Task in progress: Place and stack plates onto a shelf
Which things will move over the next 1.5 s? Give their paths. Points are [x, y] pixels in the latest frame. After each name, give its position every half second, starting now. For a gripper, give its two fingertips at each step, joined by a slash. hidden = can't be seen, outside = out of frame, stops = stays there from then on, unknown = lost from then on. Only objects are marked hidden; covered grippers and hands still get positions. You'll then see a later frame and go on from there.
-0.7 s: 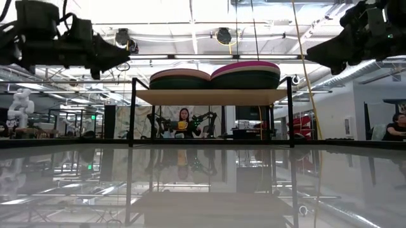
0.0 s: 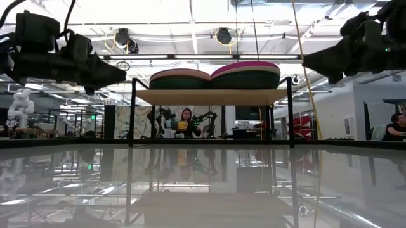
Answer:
robot's left gripper: [127, 78]/[127, 73] [125, 89]/[125, 85] stops
robot's right gripper: [303, 69]/[301, 74] [304, 78]/[301, 82] stops

